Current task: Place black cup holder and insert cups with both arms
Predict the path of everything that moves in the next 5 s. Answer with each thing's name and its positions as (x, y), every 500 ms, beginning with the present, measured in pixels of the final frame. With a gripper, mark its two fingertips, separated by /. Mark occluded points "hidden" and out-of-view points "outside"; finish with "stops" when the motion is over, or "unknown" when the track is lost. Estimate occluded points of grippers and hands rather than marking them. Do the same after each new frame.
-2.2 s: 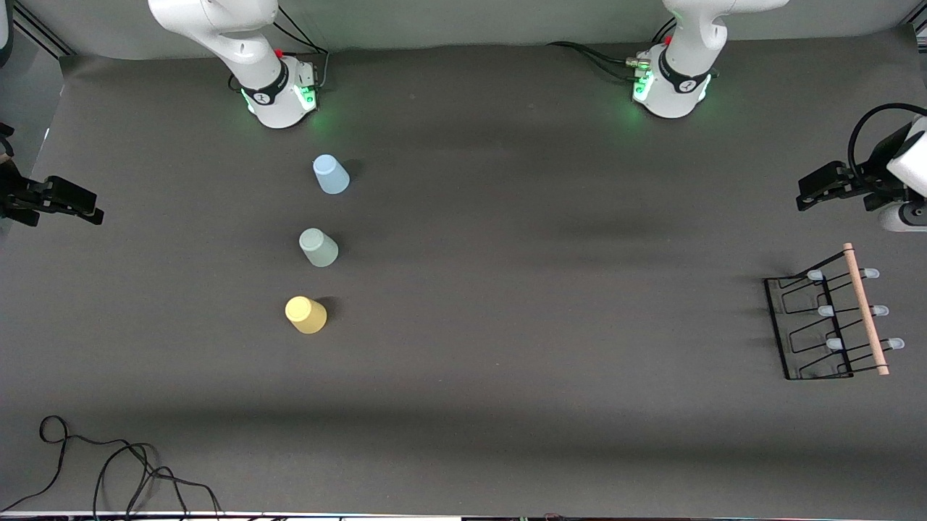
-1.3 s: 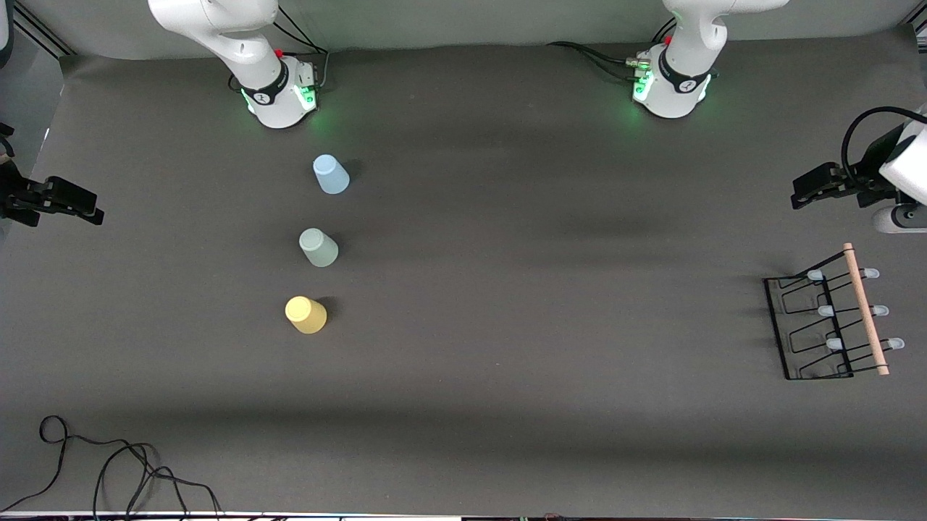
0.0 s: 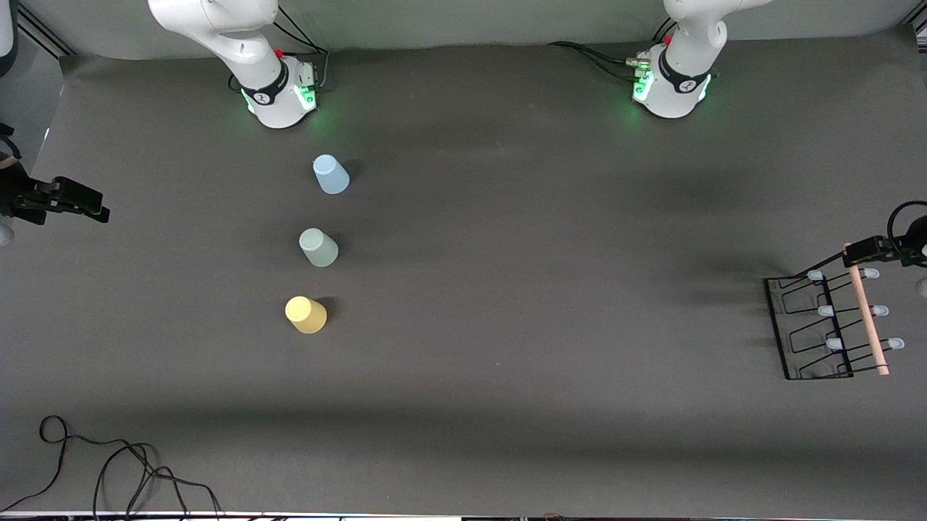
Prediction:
black wire cup holder with wooden handle: (833, 317) (833, 317) (835, 320) (823, 318) (729, 311) (599, 286) (507, 257) (464, 243) stops
robot's left gripper: (849, 263)/(902, 262) (839, 281)/(885, 280) (845, 288)/(857, 288) (851, 289)/(860, 289) (748, 283)/(757, 283) (593, 252)/(601, 252) (489, 211)/(496, 211) (456, 208)/(463, 208) (440, 209)/(472, 210) (521, 234)/(572, 228) (670, 255)/(724, 249)
robot's right gripper: (46, 219)/(105, 217) (47, 219)/(106, 217) (47, 219)/(106, 217) (47, 218)/(106, 217) (47, 218)/(106, 217) (48, 218)/(106, 217) (48, 218)/(106, 217) (50, 216)/(108, 214) (62, 214)/(117, 215) (133, 209)/(182, 214) (229, 215)/(272, 222)

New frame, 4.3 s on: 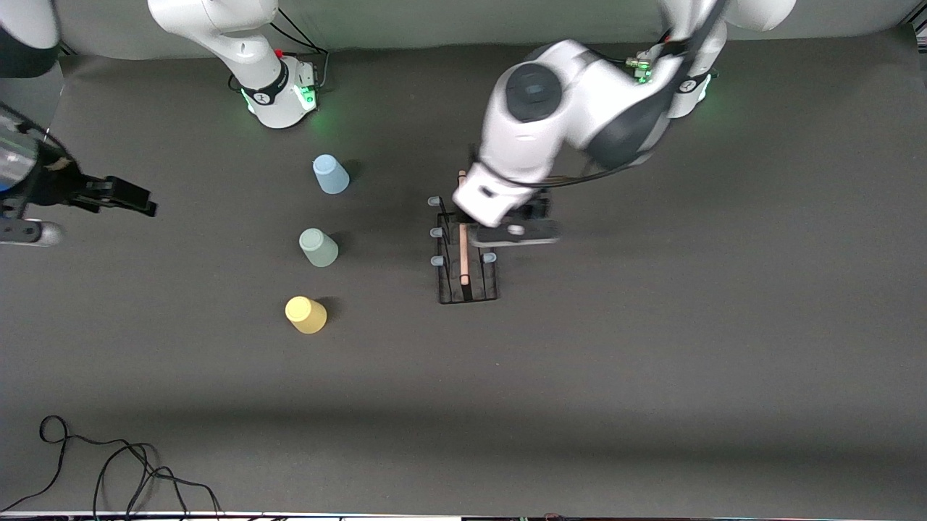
pale green cup: (319, 247) (319, 247) (319, 247) (319, 247) (319, 247) (319, 247) (316, 244) (330, 229) (379, 208) (418, 205) (431, 210)
robot's left gripper: (471, 227)/(519, 224) (606, 250)/(659, 243) (748, 243)/(803, 236) (794, 228)/(853, 223) (790, 227)/(849, 223) (792, 224)/(853, 220) (790, 223)/(851, 220) (789, 223)/(849, 221) (794, 223)/(854, 221) (800, 223)/(861, 221) (804, 226)/(864, 224)
robot's right gripper: (100, 207)/(151, 211) (197, 213)/(241, 219) (273, 215)/(312, 225) (292, 225)/(329, 235) (293, 234)/(327, 243) (299, 240)/(331, 249) (303, 241)/(327, 246) (303, 220)/(327, 227) (371, 194)/(396, 203) (407, 191)/(431, 202) (414, 197)/(438, 208)

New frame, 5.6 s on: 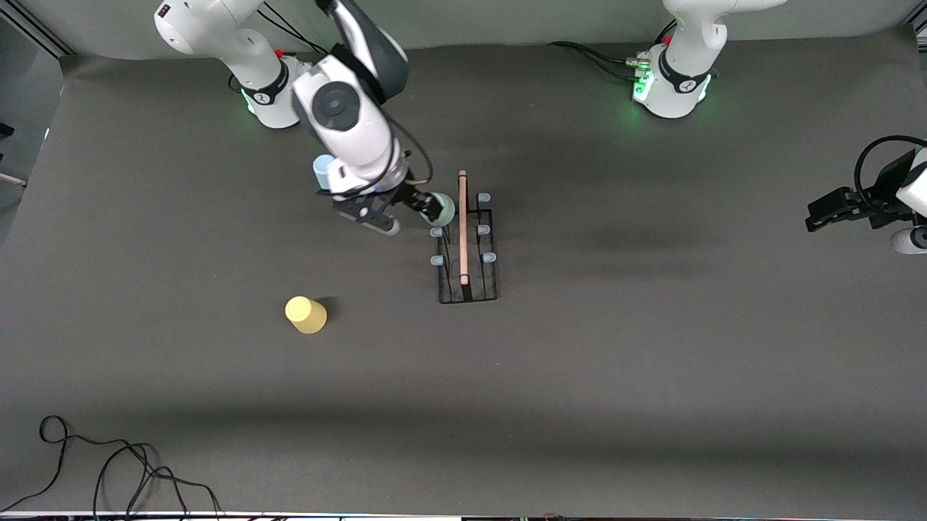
yellow cup: (306, 314) (306, 314) (306, 314) (306, 314) (307, 315) (329, 301) (356, 284) (414, 269) (439, 266) stops
robot's left gripper: (811, 226)/(870, 223) (811, 227)/(870, 224) (811, 229)/(870, 225) (810, 230)/(868, 226) (808, 233)/(865, 229) (812, 230)/(872, 230) (807, 220)/(870, 222) (800, 213)/(863, 217) (807, 207)/(871, 210) (810, 199)/(875, 202) (811, 197)/(875, 199)
robot's right gripper: (395, 203)/(431, 218) (298, 249)/(340, 256) (269, 297)/(308, 303) (280, 307)/(318, 314) (287, 306)/(319, 311) (289, 301)/(315, 305) (334, 270)/(361, 280) (404, 246)/(431, 259) (426, 257)/(452, 269) (427, 259)/(453, 270) (430, 250)/(455, 261)

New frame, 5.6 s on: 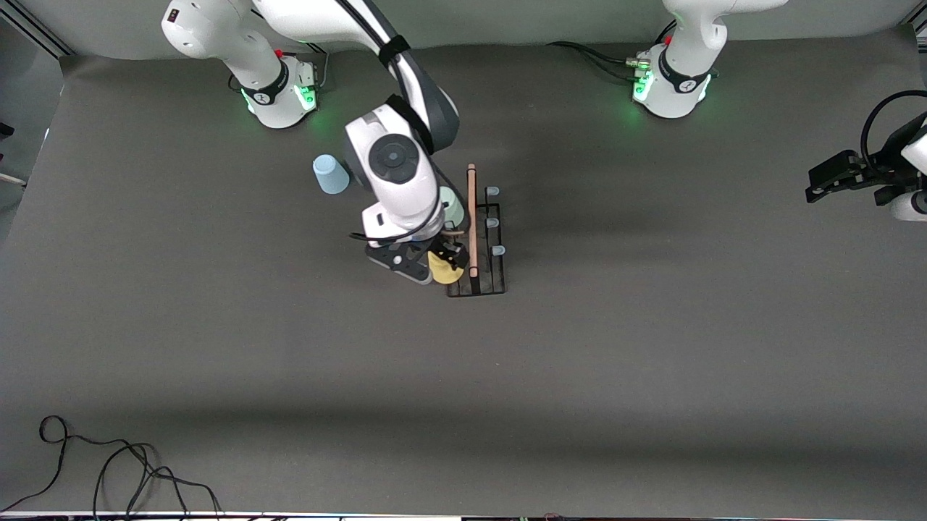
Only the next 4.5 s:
robot's right gripper: (417, 249)/(454, 266) (325, 249)/(367, 262) (178, 214)/(225, 223) (105, 197)/(157, 204) (103, 199)/(155, 205) (98, 205)/(149, 210) (76, 201)/(129, 202) (87, 201)/(139, 199) stops

